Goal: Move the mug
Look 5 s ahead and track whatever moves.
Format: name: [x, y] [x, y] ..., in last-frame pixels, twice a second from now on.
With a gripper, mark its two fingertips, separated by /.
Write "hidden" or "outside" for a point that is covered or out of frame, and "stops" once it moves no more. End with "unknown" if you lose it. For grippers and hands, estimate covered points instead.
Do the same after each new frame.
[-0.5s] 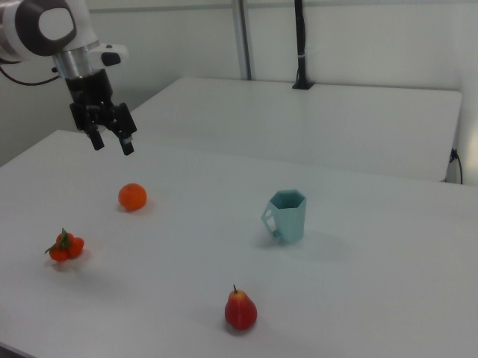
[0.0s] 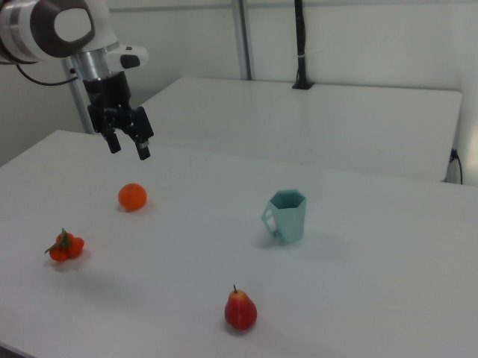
light blue mug: [286, 216] [286, 216] [286, 216] [286, 216] [288, 214] [288, 212] [235, 206] [196, 204] [184, 213] [171, 222] [164, 227]
gripper: [145, 158]/[118, 152] [180, 165]/[154, 157] [234, 199]/[210, 187] [267, 230]/[246, 215] [276, 234]/[264, 226] [275, 231]/[270, 227] [243, 215]/[238, 212] [164, 229]/[159, 225] [153, 235]/[148, 232] [155, 242]/[141, 234] [155, 211]/[135, 201]

